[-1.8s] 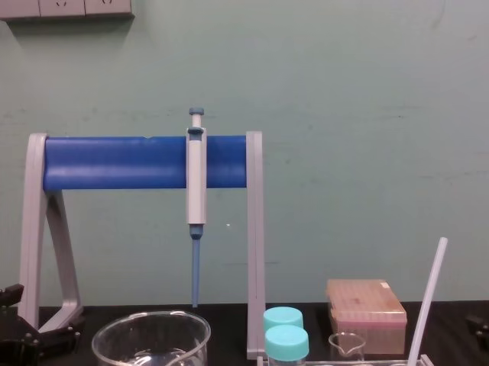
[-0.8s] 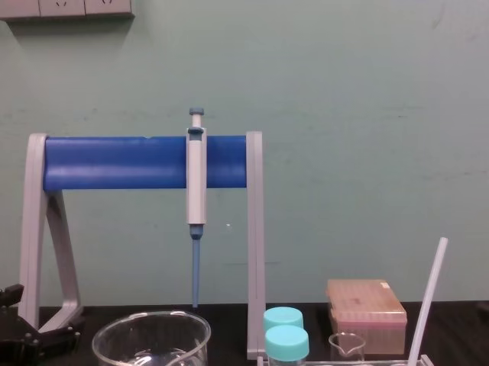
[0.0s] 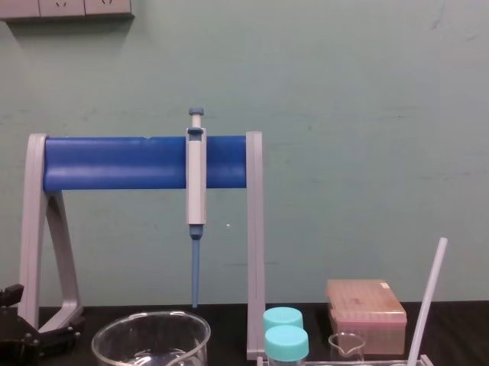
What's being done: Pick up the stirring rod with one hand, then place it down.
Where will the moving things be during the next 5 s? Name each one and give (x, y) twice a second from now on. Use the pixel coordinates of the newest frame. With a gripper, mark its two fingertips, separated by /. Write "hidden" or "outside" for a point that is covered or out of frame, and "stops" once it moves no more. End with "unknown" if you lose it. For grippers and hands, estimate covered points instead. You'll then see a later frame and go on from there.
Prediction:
white stirring rod: (426, 307) (426, 307) (426, 307) (426, 307) (426, 307) (426, 307) (424, 305) (416, 287) (410, 263) (419, 226) (427, 190)
right black gripper: outside (440, 263)/(474, 307) (420, 270)/(453, 314) (400, 274)/(431, 317) (398, 272)/(424, 306) (403, 273)/(420, 293) (412, 278)/(416, 285) (400, 250)/(404, 255) (391, 216)/(394, 218) (400, 177)/(402, 179) (408, 139)/(411, 141)

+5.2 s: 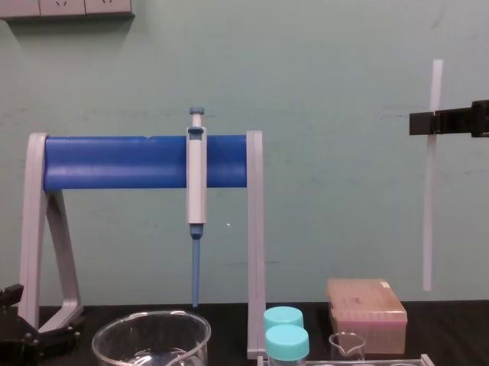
white stirring rod: (430, 175) (430, 176) (429, 177) (429, 177) (429, 177) (428, 178) (421, 189) (410, 231) (405, 263) (400, 274) (398, 287)
right black gripper: (412, 124)/(414, 125) (411, 125)/(414, 126) (411, 125)/(413, 127) (411, 125)/(413, 127) (411, 125)/(413, 127) (410, 126)/(412, 127) (401, 139)/(403, 138) (389, 180)/(391, 179) (383, 216)/(386, 215) (379, 235)/(382, 233) (377, 258)/(380, 256)

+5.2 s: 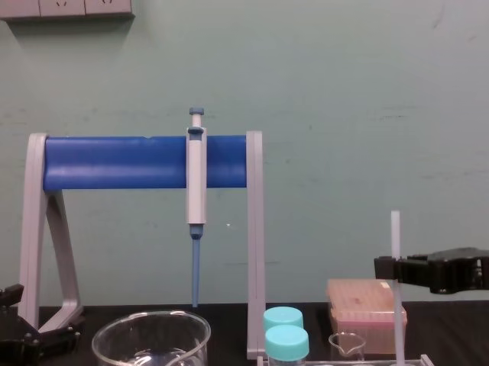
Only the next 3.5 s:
white stirring rod: (397, 293) (392, 296) (382, 298) stops
right black gripper: (377, 269)/(380, 266) (371, 274)/(381, 270) (362, 278)/(388, 268) (361, 279)/(397, 268) (387, 241)/(423, 230) (410, 261)/(436, 259) (433, 280)/(449, 288) (447, 292)/(457, 305)

